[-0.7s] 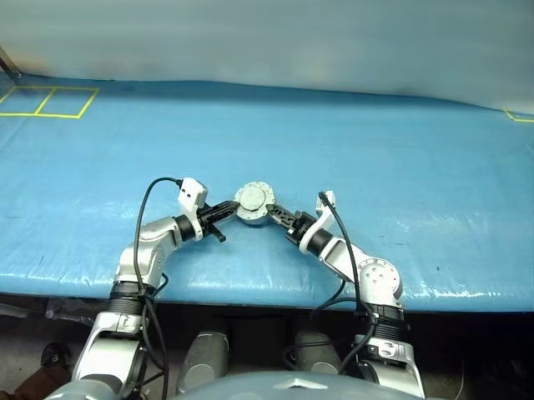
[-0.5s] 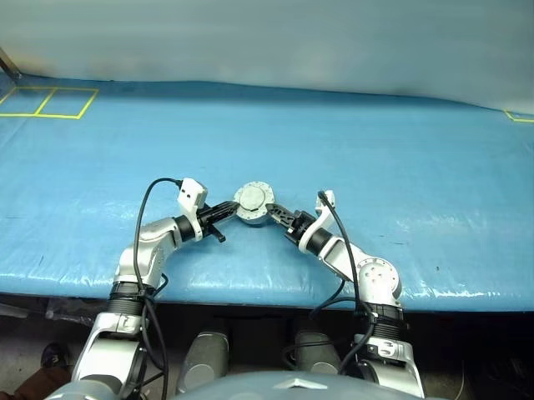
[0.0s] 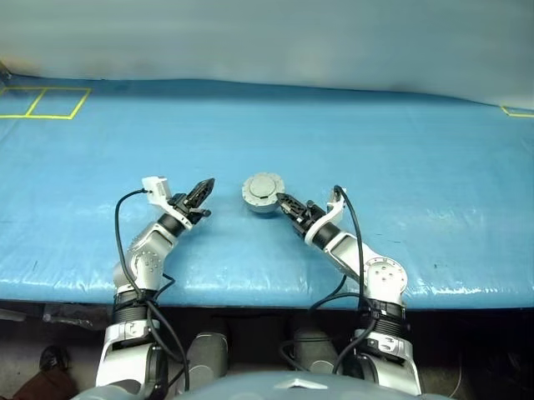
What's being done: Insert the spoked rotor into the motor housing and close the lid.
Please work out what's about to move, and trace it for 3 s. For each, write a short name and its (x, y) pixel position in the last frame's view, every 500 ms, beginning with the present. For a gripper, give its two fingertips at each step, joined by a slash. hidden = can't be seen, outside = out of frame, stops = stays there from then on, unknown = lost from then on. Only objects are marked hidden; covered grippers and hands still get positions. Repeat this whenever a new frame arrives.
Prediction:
round silver motor housing: (263, 193) (248, 168) (237, 163) (228, 174) (214, 183) (186, 176) (169, 171)
left gripper: (214, 178)/(212, 184) (224, 169)/(225, 178) (225, 169)/(229, 183) (230, 164)/(230, 181) (219, 167)/(218, 184) (189, 160)/(189, 175) (171, 152)/(172, 169)
right gripper: (276, 193)/(278, 201) (264, 173)/(266, 181) (255, 168)/(258, 178) (247, 178)/(251, 187) (252, 171)/(255, 179) (255, 166)/(257, 173) (255, 167)/(256, 174)

